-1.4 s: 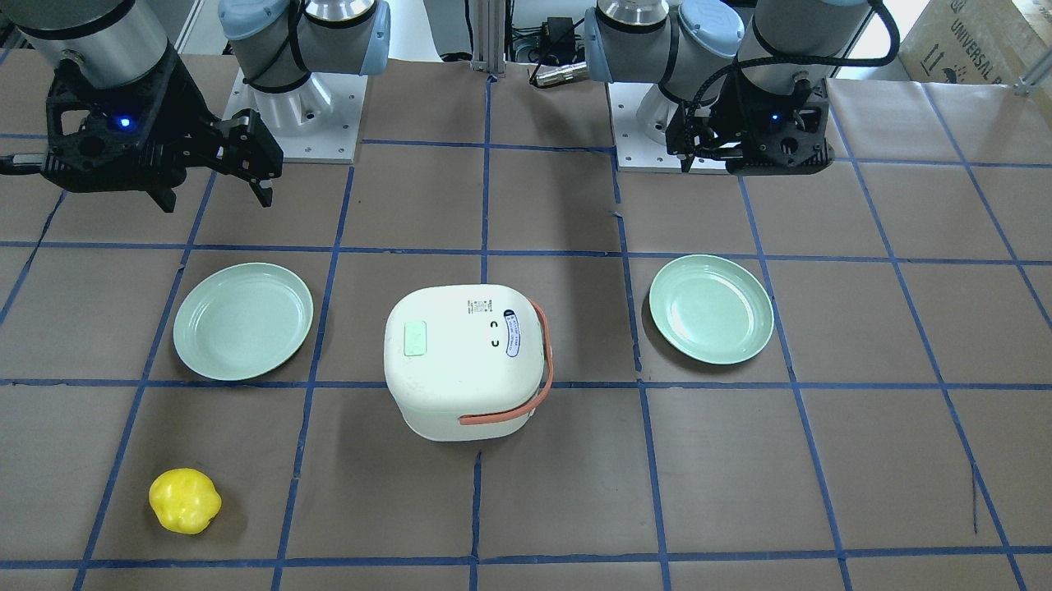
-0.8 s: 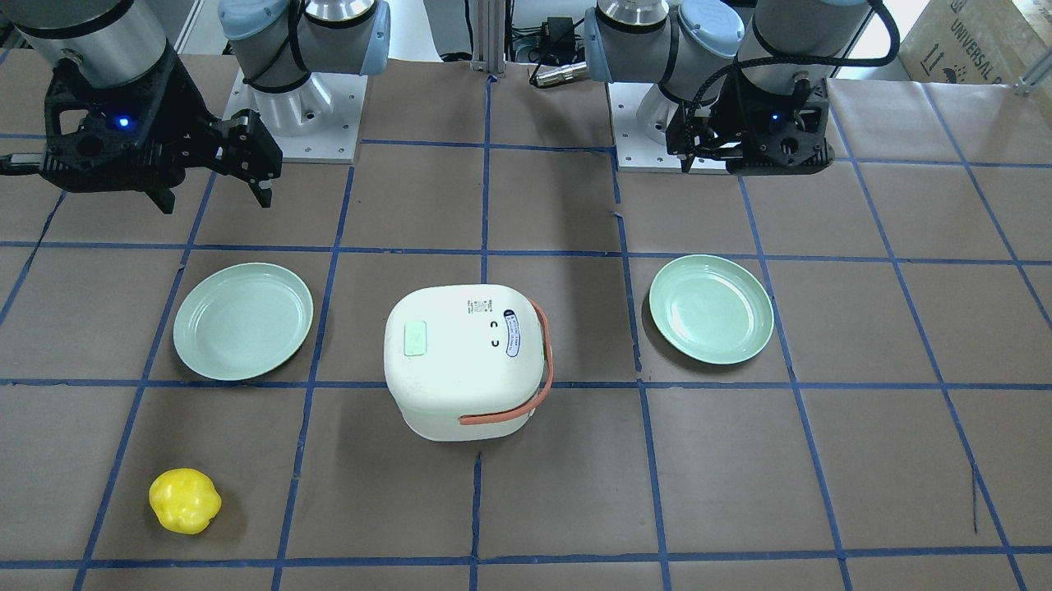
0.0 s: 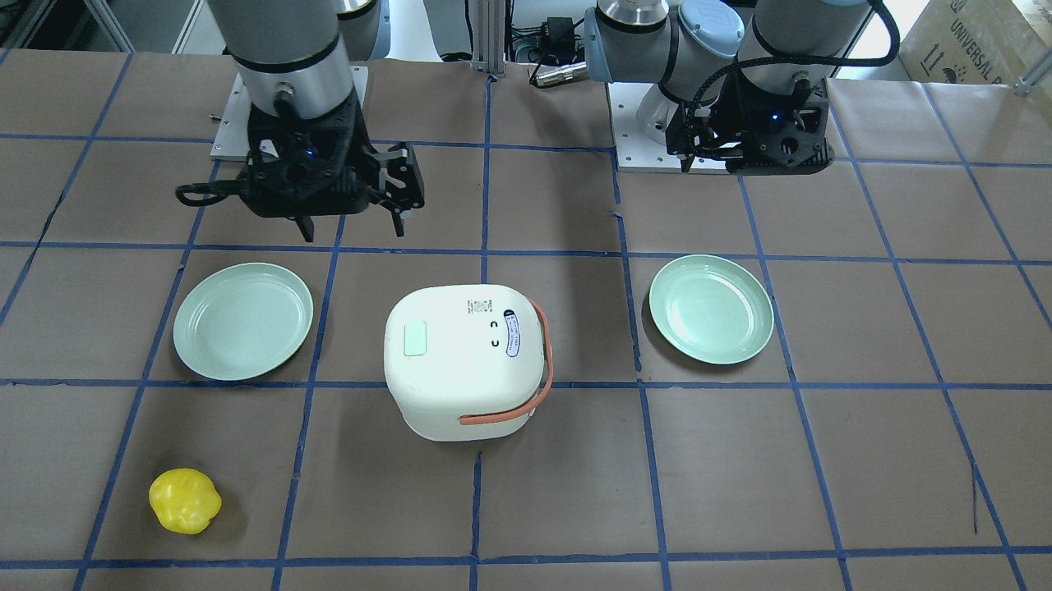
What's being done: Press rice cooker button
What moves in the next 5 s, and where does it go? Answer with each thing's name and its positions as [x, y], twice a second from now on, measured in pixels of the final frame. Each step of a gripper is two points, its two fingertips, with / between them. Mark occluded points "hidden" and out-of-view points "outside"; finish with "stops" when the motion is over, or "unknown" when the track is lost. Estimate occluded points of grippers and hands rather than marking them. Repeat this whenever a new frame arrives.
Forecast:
robot's right gripper: [393, 232]/[309, 235] [401, 257]/[366, 259] [373, 282]/[369, 282] [392, 301]/[388, 301] [398, 332]/[394, 332] [401, 344]/[396, 344] [403, 348]/[399, 348] stops

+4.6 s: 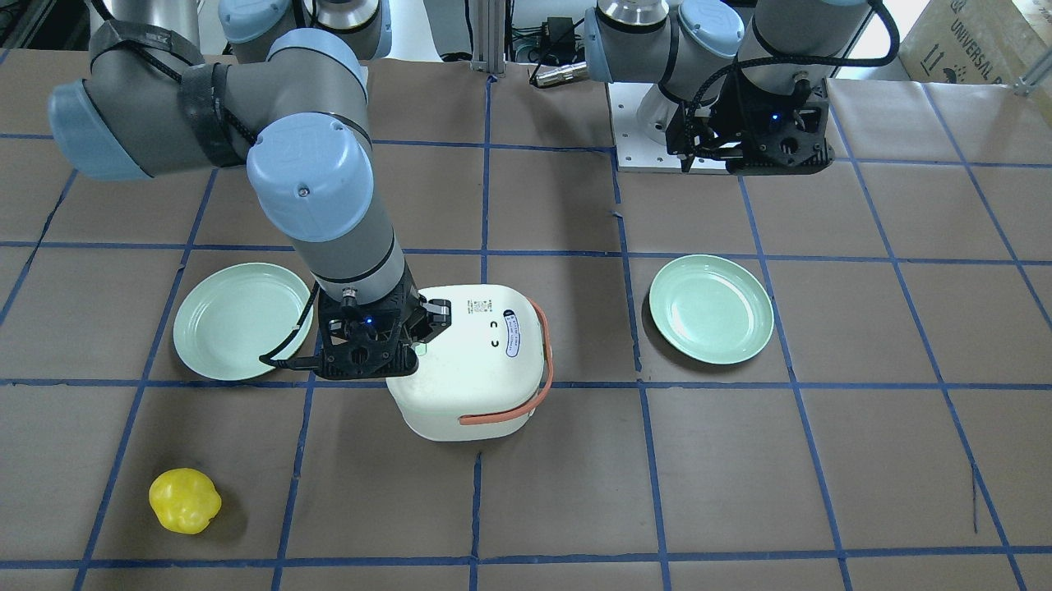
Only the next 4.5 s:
robot's right gripper: [407, 350]/[401, 351] [408, 351]/[401, 351] [414, 349]/[408, 349] [416, 346]/[405, 347] [421, 308]/[390, 310] [419, 275]/[324, 282] [328, 301]/[235, 308] [315, 264]/[229, 269] [280, 231]/[191, 232] [280, 190]/[195, 190]

